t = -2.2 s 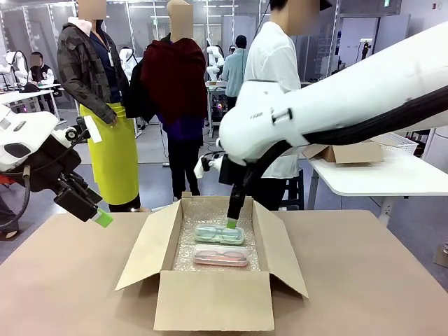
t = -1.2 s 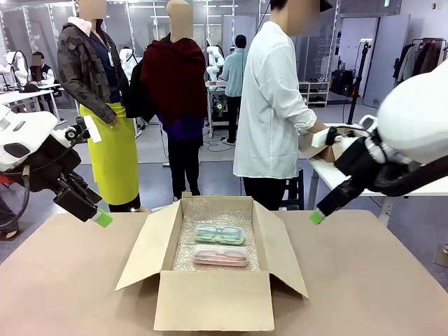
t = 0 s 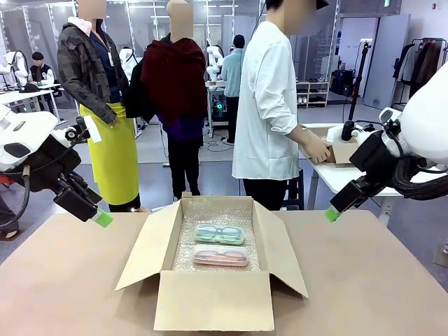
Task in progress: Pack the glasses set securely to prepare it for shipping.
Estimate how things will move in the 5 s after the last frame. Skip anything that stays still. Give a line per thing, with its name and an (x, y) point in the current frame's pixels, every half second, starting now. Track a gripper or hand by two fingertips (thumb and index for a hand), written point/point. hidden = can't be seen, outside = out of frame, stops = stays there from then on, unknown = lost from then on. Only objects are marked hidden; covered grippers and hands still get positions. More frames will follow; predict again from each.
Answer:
robot's left gripper: (109, 222)/(100, 200) (110, 207)/(102, 197) (96, 202)/(91, 211) (105, 223)/(102, 239) (107, 225)/(103, 241) (116, 230)/(111, 247) (129, 227)/(124, 245) (138, 231)/(134, 249) (145, 240)/(145, 245) (140, 238)/(140, 239) (138, 235)/(138, 235)

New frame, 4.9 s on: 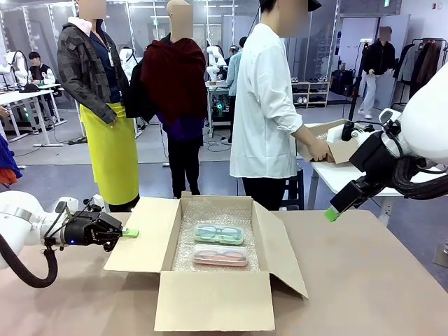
open cardboard box with glasses cases: (215, 253) (215, 253) (205, 256) (153, 265) (90, 263) (70, 264) stops
green glasses case: (219, 234) (219, 234) (212, 237) (168, 244) (105, 242) (86, 242) stops
pink glasses case: (221, 256) (221, 256) (212, 258) (163, 268) (99, 264) (76, 265) stops
empty cardboard box lined with bubble wrap: (339, 142) (339, 142) (339, 142) (339, 141) (339, 136) (352, 127) (354, 118) (350, 133) (346, 140) (322, 164) (287, 193)
hand on the left: (328, 144)/(331, 156) (328, 144)/(331, 156) (328, 144)/(331, 156) (328, 144)/(330, 155) (328, 141)/(328, 151) (331, 134)/(332, 146) (333, 126)/(330, 140) (335, 126)/(328, 138) (292, 136)/(296, 148) (266, 147)/(265, 155) (240, 159)/(232, 163)
hand on the right: outside outside outside outside outside outside outside (361, 117)/(370, 116) outside outside (294, 157)/(300, 156)
robot's left gripper: (138, 235)/(138, 235) (138, 236)/(138, 237) (129, 237)/(129, 237) (73, 252)/(73, 252) outside outside outside outside outside (49, 178)/(39, 176) (89, 195)/(78, 189)

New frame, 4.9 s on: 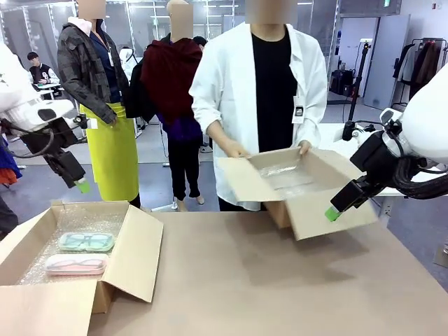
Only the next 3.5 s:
empty cardboard box lined with bubble wrap: (300, 188) (234, 216) (221, 239) (218, 252) stops
hand on the left: (249, 155)/(242, 160) (202, 171)/(196, 174) (188, 195)/(180, 195) (183, 203)/(176, 204) (181, 201)/(175, 203) (187, 197)/(184, 201) (246, 193)/(242, 197) (281, 190)/(277, 195)
hand on the right: (301, 153)/(307, 152) (264, 172)/(271, 171) (253, 199)/(260, 195) (266, 200)/(274, 198) (282, 198)/(290, 199) (292, 191)/(298, 194) outside outside

